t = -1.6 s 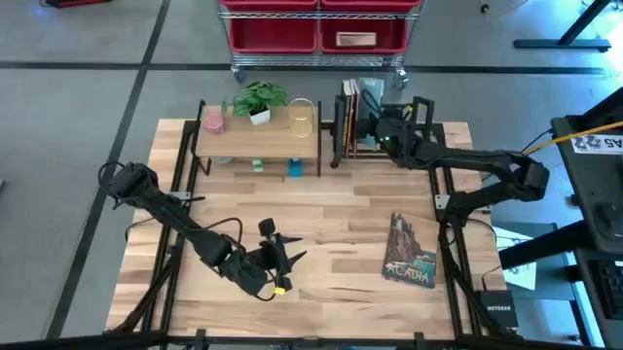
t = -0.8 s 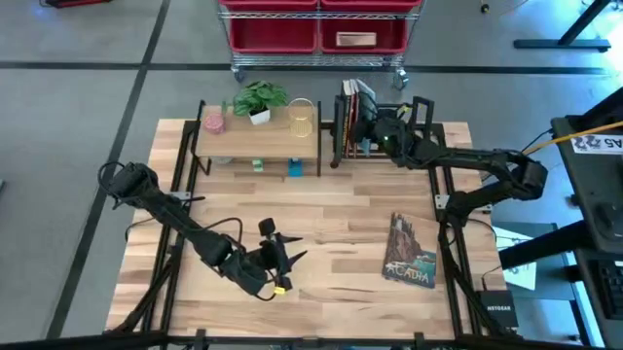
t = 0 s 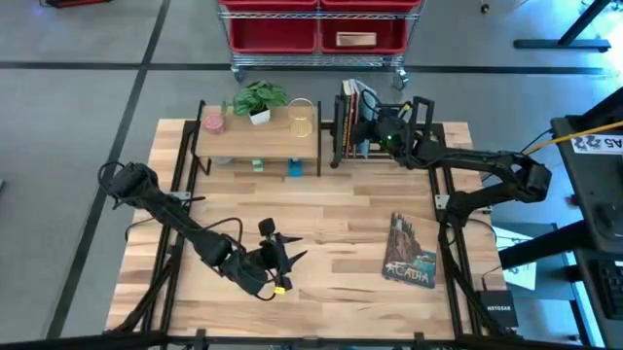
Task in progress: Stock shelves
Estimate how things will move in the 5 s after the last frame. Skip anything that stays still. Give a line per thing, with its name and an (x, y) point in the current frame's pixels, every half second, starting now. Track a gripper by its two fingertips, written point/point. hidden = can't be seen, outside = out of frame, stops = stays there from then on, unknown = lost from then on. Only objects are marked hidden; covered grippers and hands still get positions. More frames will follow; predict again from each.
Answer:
light blue book: (365, 118) (361, 118) (357, 118) (354, 119) stops
right gripper: (350, 129)/(355, 133) (350, 133)/(355, 138) (349, 137)/(355, 144) (349, 139)/(355, 147) (349, 139)/(355, 146) (349, 139)/(355, 146) (354, 143)/(359, 151) (362, 149)/(365, 159) (363, 155)/(365, 166) (356, 160)/(357, 168) (357, 158)/(358, 166)

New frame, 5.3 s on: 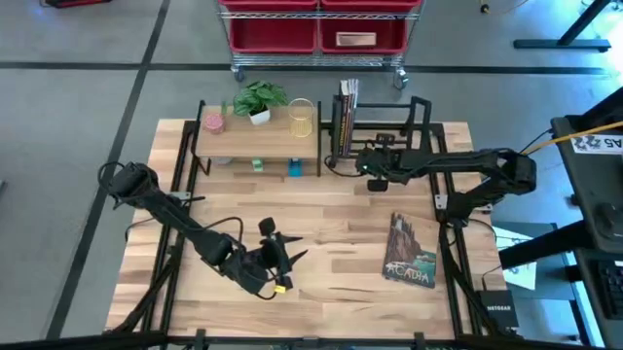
Acadia book: (412, 250) (412, 250) (409, 250) (406, 249) (403, 249) (365, 253) (332, 267) (334, 266) (341, 262) (348, 258) (351, 250)
left gripper: (304, 237)/(309, 249) (304, 237)/(309, 249) (303, 238)/(308, 250) (301, 239)/(306, 251) (300, 240)/(305, 252) (302, 238)/(306, 250) (305, 235)/(309, 248) (320, 227)/(323, 239) (333, 229)/(334, 241) (345, 231)/(346, 242) (350, 236)/(349, 246)
right gripper: (357, 157)/(358, 164) (359, 156)/(360, 164) (367, 181)/(368, 189) (377, 212)/(379, 221) (386, 244)/(389, 253) (362, 253)/(366, 264) (334, 251)/(339, 262) (338, 271)/(345, 267) (341, 272)/(352, 267) (344, 272)/(359, 267) (349, 268)/(363, 264)

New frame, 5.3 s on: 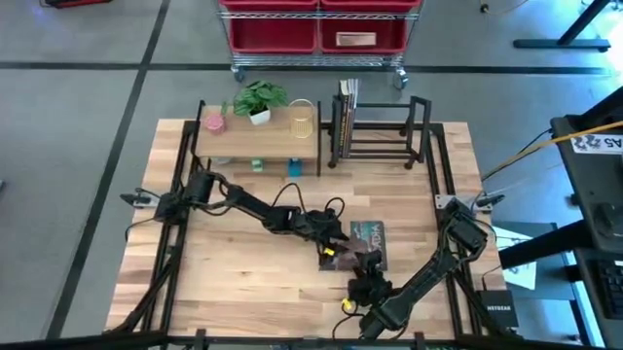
Acadia book: (352, 245) (353, 248) (354, 250) (354, 252) (354, 252) (352, 255) (357, 252) (370, 207) (405, 132) (387, 107) (367, 110)
left gripper: (350, 239)/(349, 250) (350, 234)/(350, 245) (350, 229)/(351, 239) (350, 227)/(351, 236) (350, 227)/(351, 237) (350, 230)/(351, 241) (339, 216)/(341, 229) (309, 211)/(312, 223) (270, 227)/(274, 238) stops
right gripper: (354, 263)/(364, 262) (355, 265)/(365, 263) (356, 266)/(366, 265) (356, 266)/(365, 265) (355, 266)/(363, 265) (352, 263)/(359, 261) (357, 254)/(361, 253) (371, 213)/(375, 214) (404, 139)/(408, 139) (375, 104)/(378, 103) (359, 109)/(363, 108)

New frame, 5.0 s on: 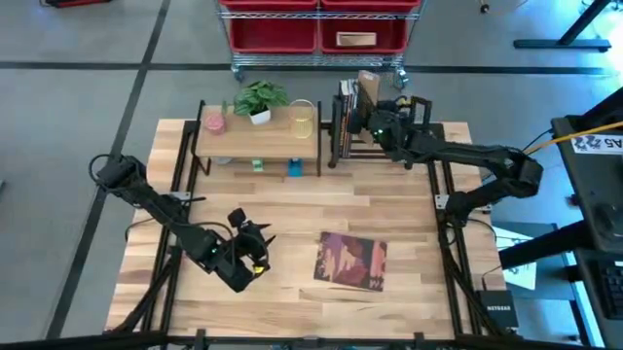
Acadia book: (367, 110) (361, 115) (361, 120) (361, 118) (360, 118) stops
right gripper: (359, 109)/(363, 108) (354, 115)/(358, 115) (353, 118)/(359, 118) (351, 116)/(361, 116) (349, 117)/(360, 116) (347, 117)/(360, 116) (348, 119)/(360, 117) (349, 128)/(358, 130) (350, 139)/(354, 147) (350, 136)/(354, 145) (350, 133)/(354, 142)

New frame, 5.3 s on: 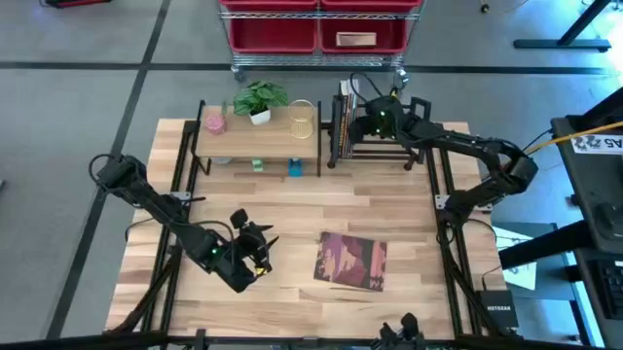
left gripper: (274, 226)/(279, 236) (274, 226)/(279, 236) (280, 230)/(285, 241) (306, 238)/(309, 251) (329, 243)/(331, 254) (343, 244)/(343, 254) (348, 246)/(348, 256) (347, 250)/(347, 261) (346, 248)/(345, 258) (345, 242)/(343, 250) (345, 237)/(342, 246)
right gripper: (350, 131)/(353, 141) (365, 125)/(369, 135) (362, 181)/(371, 192) (350, 263)/(356, 273) (351, 287)/(356, 293) (358, 280)/(370, 282) (362, 275)/(376, 275) (364, 272)/(377, 272) (361, 274)/(375, 272) (355, 277)/(370, 275) (354, 278)/(369, 276)

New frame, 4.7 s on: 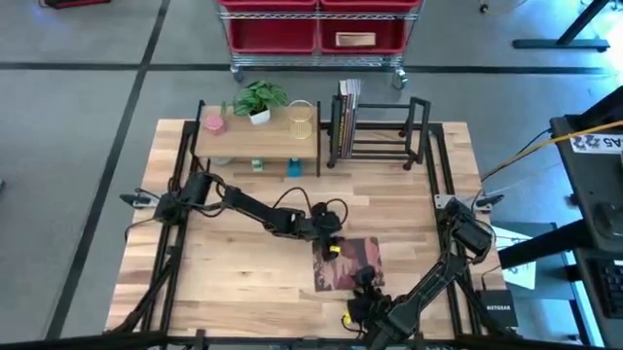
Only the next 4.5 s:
purple and pink book: (348, 263) (349, 262) (347, 260) (348, 266) (347, 269) (347, 271) (350, 276) (355, 280) stops
left gripper: (345, 239)/(342, 247) (346, 236)/(342, 245) (347, 243)/(343, 248) (343, 243)/(345, 253) (343, 245)/(345, 254) (343, 248)/(344, 257) (341, 251)/(341, 261) (333, 248)/(329, 256) (324, 258)/(321, 267) (328, 267)/(326, 276)
right gripper: (352, 279)/(368, 276) (354, 278)/(370, 276) (351, 269)/(369, 270) (352, 277)/(368, 277) (350, 280)/(366, 279) (348, 279)/(362, 277) (349, 270)/(356, 269) (355, 279)/(362, 277) stops

